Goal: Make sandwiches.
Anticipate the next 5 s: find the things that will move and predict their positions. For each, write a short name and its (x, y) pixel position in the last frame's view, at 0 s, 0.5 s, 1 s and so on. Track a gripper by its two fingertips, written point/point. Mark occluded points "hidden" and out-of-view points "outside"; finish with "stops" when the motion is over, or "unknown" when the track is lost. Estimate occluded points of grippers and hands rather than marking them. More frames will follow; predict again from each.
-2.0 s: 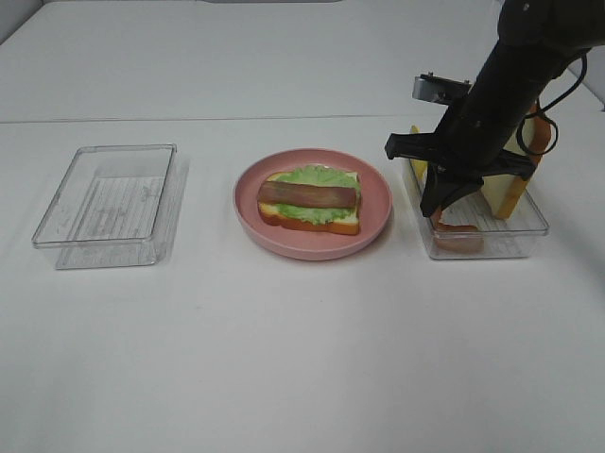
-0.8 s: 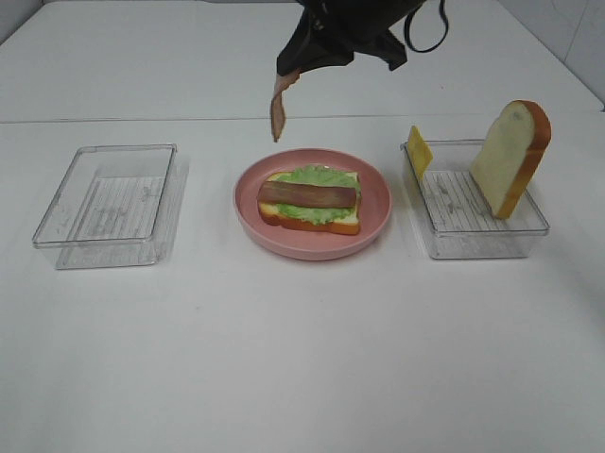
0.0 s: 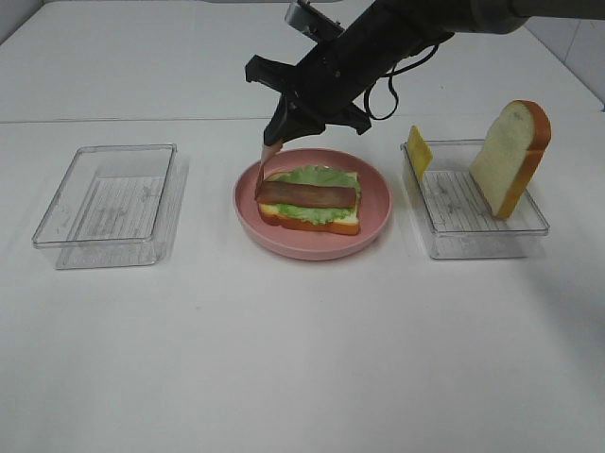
bacon strip: (266, 169) (297, 181) (305, 185) (312, 188) stops
black robot gripper: (267, 144)/(274, 144) (320, 167)/(326, 166) (313, 163)/(347, 163) (302, 158)/(367, 158) (321, 100)/(399, 104) (372, 98)/(450, 104) (378, 119)/(451, 127) (375, 133)/(446, 140) (377, 152)/(442, 159) (387, 162)/(436, 162) (400, 155)/(430, 148)

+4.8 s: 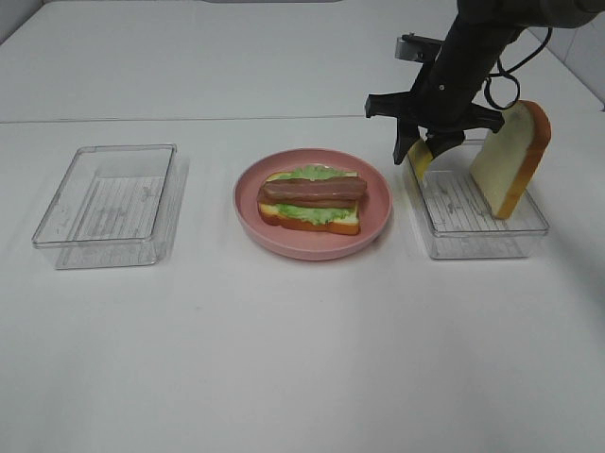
yellow cheese slice: (420, 156) (420, 138) (421, 120) (400, 113) (336, 130) (273, 147) (289, 159) (292, 173) (302, 190) (306, 193) (307, 193)
black robot gripper: (397, 164)/(431, 157) (405, 142)/(429, 136) (413, 120)/(428, 115) (396, 110)/(405, 108) (332, 126)/(340, 127) (268, 142)/(275, 147) (284, 155)/(290, 158) (298, 176)/(305, 174) (307, 183)/(318, 182) (310, 159)/(350, 164) (359, 104)/(435, 108)

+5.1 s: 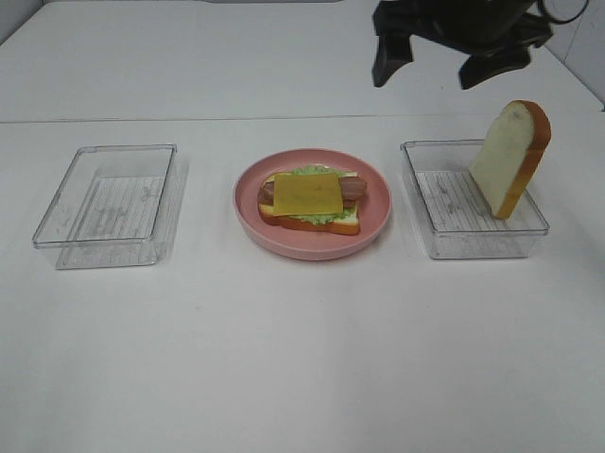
white bread slice: (510, 159) (510, 159) (510, 159) (510, 159) (510, 159) (510, 159) (509, 159) (524, 137) (501, 84) (382, 73) (308, 114)
black robot gripper: (378, 86)/(464, 88) (475, 72)/(563, 76) (488, 85)/(571, 92) (496, 99)/(576, 110) (483, 125)/(560, 138) (484, 139)/(553, 147) (500, 144)/(546, 139) (522, 123)/(557, 111) (503, 63)/(539, 60) (389, 51)/(423, 61) (313, 98)/(345, 108)

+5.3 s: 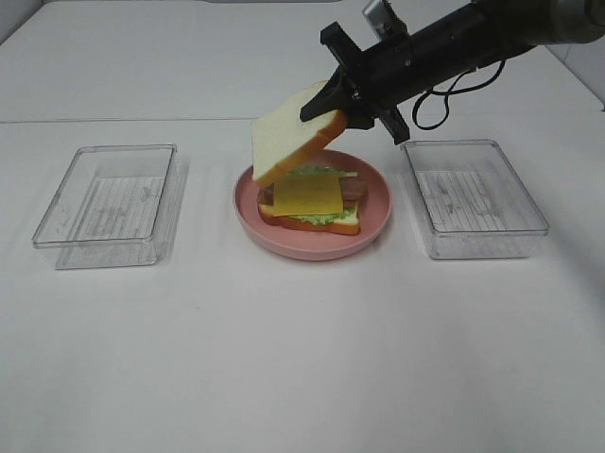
white bread slice: (298, 133) (303, 162) (311, 177) (314, 182) stops
black robot gripper: (302, 118)/(334, 127) (304, 144)/(340, 156) (321, 152)/(367, 169) (366, 133)/(421, 145) (438, 74)/(511, 79) (509, 40)/(589, 44) outside outside outside outside outside

